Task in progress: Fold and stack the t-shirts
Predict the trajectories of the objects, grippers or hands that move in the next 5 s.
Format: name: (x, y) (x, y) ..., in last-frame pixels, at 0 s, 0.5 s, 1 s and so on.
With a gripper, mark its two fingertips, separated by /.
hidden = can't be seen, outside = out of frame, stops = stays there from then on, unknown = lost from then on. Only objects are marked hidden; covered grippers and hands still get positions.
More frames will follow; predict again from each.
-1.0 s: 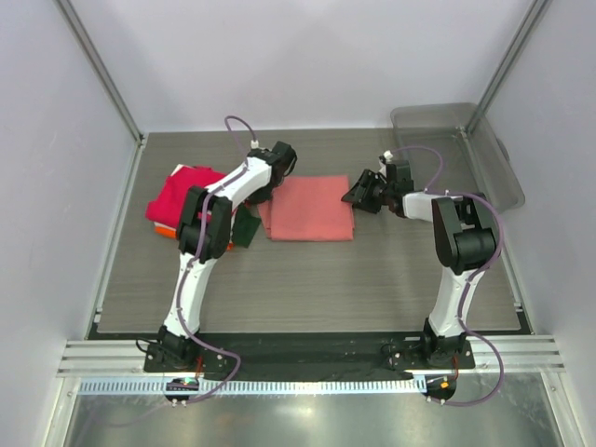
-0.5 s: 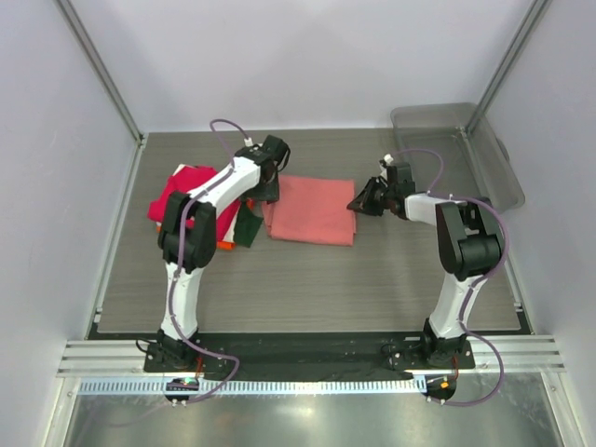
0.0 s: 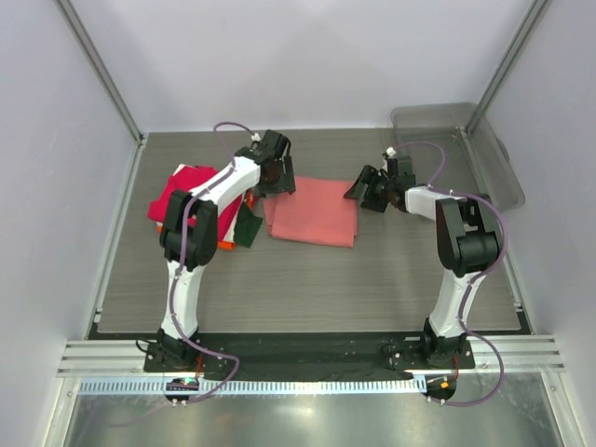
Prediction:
salmon pink t-shirt: (311, 210) (311, 210) (311, 208) (308, 202) (234, 204) (192, 206) (187, 198) (192, 199) stops
robot's left gripper: (267, 196)/(290, 192) (276, 195)/(292, 190) (291, 190)/(292, 189) (280, 188)/(280, 188) (198, 185)/(198, 185) (144, 177)/(145, 177) (153, 168)/(153, 167) (160, 170)/(178, 154) (154, 147)/(185, 127) (237, 216)/(268, 209) (252, 237)/(282, 238)
robot's right gripper: (345, 197)/(361, 205) (342, 188)/(353, 194) (339, 190)/(341, 191) (332, 184)/(334, 184) (279, 190)/(281, 190) (218, 189)/(221, 189) (220, 177)/(222, 177) (230, 181)/(255, 182) (279, 173)/(308, 175) (353, 211)/(384, 215) (370, 238)/(399, 245)

